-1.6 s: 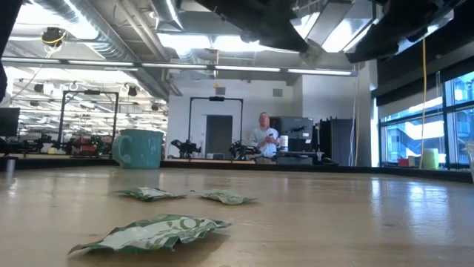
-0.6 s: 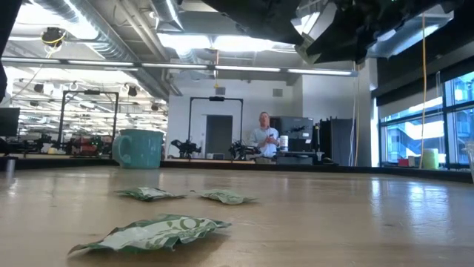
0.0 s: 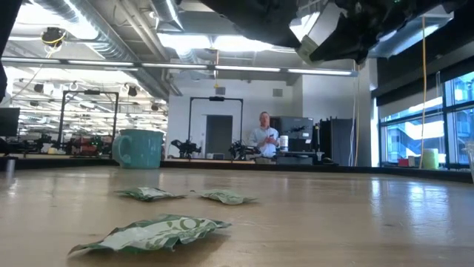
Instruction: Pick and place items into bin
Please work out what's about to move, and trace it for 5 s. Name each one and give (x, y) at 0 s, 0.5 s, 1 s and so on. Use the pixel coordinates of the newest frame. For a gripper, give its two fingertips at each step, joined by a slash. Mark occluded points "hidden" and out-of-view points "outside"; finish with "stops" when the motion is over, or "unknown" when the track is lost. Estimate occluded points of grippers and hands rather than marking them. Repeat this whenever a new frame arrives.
green tea bag packet: (149, 194) (149, 194) (149, 194) (149, 194) (149, 194) (149, 194) (149, 194) (149, 194) (159, 183) (216, 129) (273, 76)
robot's left gripper: (293, 45)/(297, 46) (264, 104)/(265, 103) (263, 105)/(263, 104) (260, 108)/(260, 106) (255, 111)/(255, 110) (220, 123)/(215, 122) (172, 146)/(161, 145) (167, 190)/(155, 193) (146, 208)/(144, 208) (199, 132)/(199, 132) (278, 67)/(278, 67)
robot's right gripper: (311, 58)/(311, 59) (428, 78)/(427, 78) outside outside outside (457, 88)/(451, 100) (423, 68)/(415, 80) (422, 67)/(414, 79) (422, 67)/(415, 79) (412, 50)/(403, 64) (376, 4)/(361, 17)

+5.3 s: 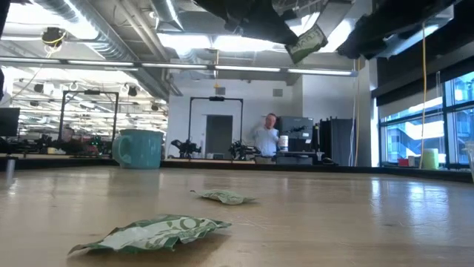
green tea bag packet: (307, 44) (299, 46) (300, 41) (302, 40) (383, 58) hidden hidden hidden hidden hidden hidden
green tea bag packet: (224, 197) (224, 197) (224, 197) (224, 197) (224, 197) (224, 197) (224, 197) (224, 197) (225, 197) (227, 197) (242, 176)
robot's left gripper: (294, 43)/(295, 43) (286, 43)/(287, 43) (290, 36)/(290, 36) (291, 35)/(292, 35) (272, 60)/(276, 63) (262, 91)/(262, 90) (252, 100)/(252, 99) (220, 115)/(217, 115) (233, 112)/(227, 110) (221, 179)/(212, 180) (210, 210)/(207, 211)
robot's right gripper: (348, 42)/(338, 53) (324, 43)/(318, 58) (309, 38)/(306, 51) (306, 40)/(305, 42) (345, 52)/(345, 52) outside outside outside/(472, 125) (428, 62)/(421, 74) (420, 63)/(413, 74) (420, 63)/(413, 74)

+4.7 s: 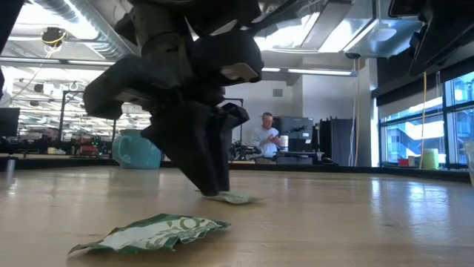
green tea bag packet: (228, 197) (251, 162) (276, 118) (296, 64) (299, 48) (303, 43) (310, 42) hidden hidden hidden hidden
robot's left gripper: (216, 201)/(207, 204) (209, 202)/(209, 203) (274, 109)/(274, 109) (287, 58)/(287, 58) (288, 46)/(288, 46) (288, 43)/(289, 43) (279, 40)/(284, 46) (269, 82)/(266, 78) (270, 86)/(268, 83) (270, 86)/(268, 83) (267, 90)/(265, 87)
robot's right gripper: (420, 63)/(413, 74) (418, 61)/(411, 72) (372, 36)/(363, 51) (337, 49)/(333, 61) (308, 36)/(310, 51) (310, 42)/(310, 43) (339, 46)/(339, 46) outside outside outside outside

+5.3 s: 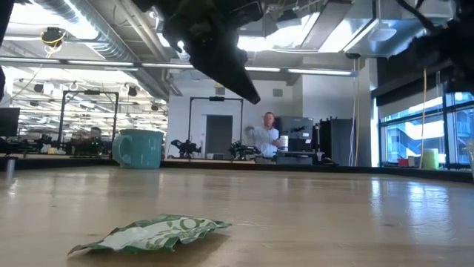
green tea bag packet: hidden hidden hidden hidden hidden hidden (172, 104) (242, 82) (269, 72) stops
robot's left gripper: (257, 101)/(255, 99) (185, 126)/(180, 124) (48, 128)/(35, 124) outside outside outside (165, 113)/(165, 113) (263, 65)/(264, 65) (257, 72)/(258, 72) (260, 69)/(260, 69) (260, 68)/(261, 68)
robot's right gripper: outside (400, 70)/(390, 79) (346, 58)/(340, 64) (345, 57)/(339, 63) (345, 56)/(339, 63) (345, 57)/(339, 64) (332, 55)/(326, 62) (312, 78)/(305, 87) (278, 73)/(278, 79) (270, 62)/(272, 69) (271, 66)/(272, 67)

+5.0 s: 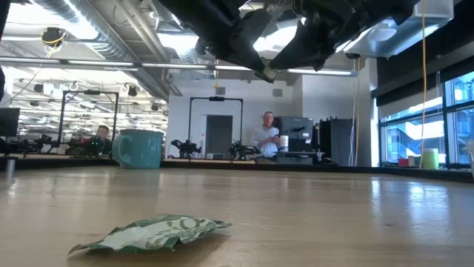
green tea bag packet: (267, 70) (327, 72) (452, 65) hidden hidden hidden hidden hidden hidden hidden hidden
green tea bag packet: (153, 234) (153, 234) (153, 234) (153, 234) (153, 234) (153, 234) (153, 234) (153, 234) (152, 234) (149, 233) (151, 223)
robot's left gripper: (260, 68)/(261, 68) (249, 75)/(255, 77) (232, 104)/(234, 103) (233, 104)/(234, 104) (233, 104)/(233, 104) (233, 104)/(233, 104) (230, 101)/(226, 97) (220, 96)/(206, 84) (204, 179)/(168, 172) (187, 223)/(169, 226) (145, 251)/(133, 255)
robot's right gripper: (271, 66)/(272, 67) (285, 69)/(285, 69) (464, 53)/(464, 53) outside outside outside (461, 110)/(455, 116) (431, 98)/(426, 104) (428, 95)/(423, 102) stops

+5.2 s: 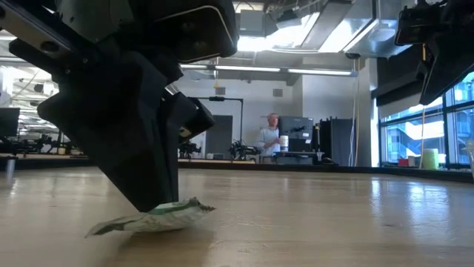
green tea bag packet: (153, 218) (171, 177) (298, 71) (314, 44) (312, 43) (300, 47) (299, 46) (301, 43) (310, 40) hidden hidden
robot's left gripper: (140, 253)/(139, 254) (196, 143)/(196, 142) (283, 69)/(283, 69) (299, 45)/(299, 45) (295, 45)/(295, 45) (285, 47)/(285, 47) (284, 46)/(284, 46) (287, 41)/(287, 41) (283, 43)/(287, 44) (269, 64)/(272, 61) (268, 67)/(270, 64)
robot's right gripper: (428, 96)/(424, 103) (417, 84)/(413, 93) (398, 58)/(391, 69) (366, 17)/(356, 29) (337, 49)/(331, 58) (320, 40)/(317, 51) (312, 38)/(311, 48) (309, 40)/(309, 49) (313, 43)/(313, 43) outside outside

